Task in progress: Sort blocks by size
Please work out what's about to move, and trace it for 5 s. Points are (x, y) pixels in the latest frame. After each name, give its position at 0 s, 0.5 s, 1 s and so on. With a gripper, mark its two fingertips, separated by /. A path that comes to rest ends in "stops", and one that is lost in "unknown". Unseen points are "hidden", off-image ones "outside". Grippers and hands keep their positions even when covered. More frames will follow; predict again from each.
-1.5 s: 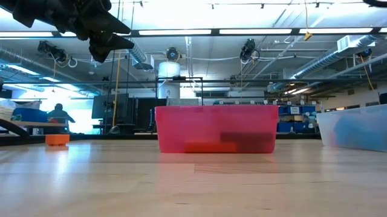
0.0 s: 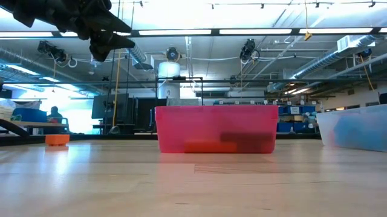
small red block: hidden hidden (356, 98) (257, 73) (216, 64) (211, 104) hidden hidden hidden hidden hidden
robot's left gripper: (134, 45)/(132, 32) (136, 41)/(133, 27) (138, 36)/(135, 21) (139, 40)/(138, 28) (139, 49)/(141, 45) (135, 61)/(138, 58) (131, 68)/(134, 66) (130, 70)/(132, 70) (126, 50)/(126, 47) (88, 58)/(86, 54) (40, 73)/(39, 68)
robot's right gripper: outside outside (346, 117)/(340, 118) (242, 66)/(251, 74) (202, 59)/(212, 66) (205, 112)/(216, 113) (205, 116)/(219, 118) (201, 93)/(212, 96) (240, 72)/(251, 82) (270, 47)/(275, 61) (271, 58)/(275, 72)

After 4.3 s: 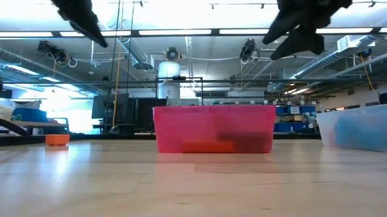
small orange block: (57, 140) (57, 140) (57, 140) (57, 140) (59, 140) (61, 140) (60, 140) (80, 129) (131, 110) (180, 107) hidden
robot's left gripper: (108, 47)/(107, 42) (57, 69)/(56, 64) (34, 78)/(36, 77) (43, 99)/(53, 102) (51, 132)/(62, 135) (60, 134)/(71, 136) (55, 142)/(65, 146) (57, 141)/(65, 143) (149, 89)/(156, 85) (189, 97)/(194, 94) (191, 120)/(199, 118)
robot's right gripper: (264, 46)/(271, 60) (269, 52)/(274, 66) (272, 61)/(276, 74) (270, 59)/(275, 72) (268, 55)/(273, 70) (268, 55)/(272, 70) (268, 56)/(272, 70) (267, 55)/(272, 69) (266, 54)/(270, 68) (252, 52)/(259, 66) (243, 42)/(252, 59)

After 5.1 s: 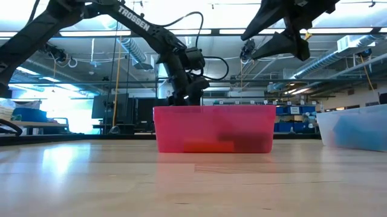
robot's left gripper: (190, 120)/(199, 118) (183, 97)/(192, 93) (144, 64)/(152, 55) (43, 38)/(37, 15) outside outside outside outside outside outside (37, 103)/(30, 99)

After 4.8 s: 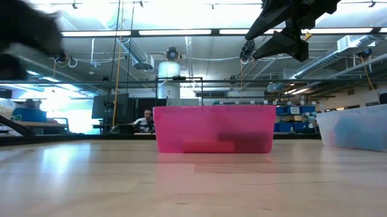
small dark blue block: hidden (111, 87) (166, 96) hidden hidden hidden hidden hidden hidden hidden hidden
robot's left gripper: outside (108, 95)/(107, 91) (176, 93)/(179, 92) (194, 115)/(199, 115) (189, 117)/(197, 117) (177, 99)/(188, 100) (146, 60)/(157, 60) (73, 49)/(84, 41) outside outside outside
robot's right gripper: (247, 41)/(253, 58) (245, 42)/(252, 58) (238, 39)/(246, 55) (236, 42)/(245, 57) (235, 44)/(244, 58) (246, 52)/(254, 67) (291, 27)/(291, 52) outside/(329, 30) outside/(330, 26) outside/(328, 21) outside/(325, 21)

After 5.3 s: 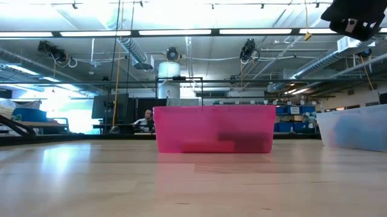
large yellow block: hidden hidden hidden (108, 7) hidden hidden hidden hidden hidden hidden (281, 12)
robot's left gripper: outside outside outside (154, 14)/outside outside outside outside outside (217, 4)/outside (218, 5)/outside (218, 14)/outside
robot's right gripper: outside/(323, 22) outside/(323, 22) outside/(323, 22) outside/(282, 10) outside outside outside outside outside/(202, 1) (223, 2)/(229, 3) (306, 48)/(315, 53)

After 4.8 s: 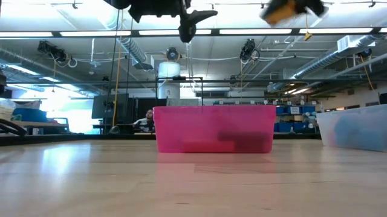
robot's left gripper: (217, 12)/outside (214, 33)/(217, 20) (212, 36)/(216, 22) (212, 37)/(217, 22) (175, 25)/(185, 4) (90, 27)/outside outside outside outside outside outside
robot's right gripper: (260, 17)/(266, 22) (369, 76)/(380, 76) (379, 105)/outside (384, 99)/outside (353, 70)/(363, 79) (336, 39)/(339, 56) (336, 37)/(338, 55) (333, 35)/(335, 52) (328, 30)/(330, 48) stops

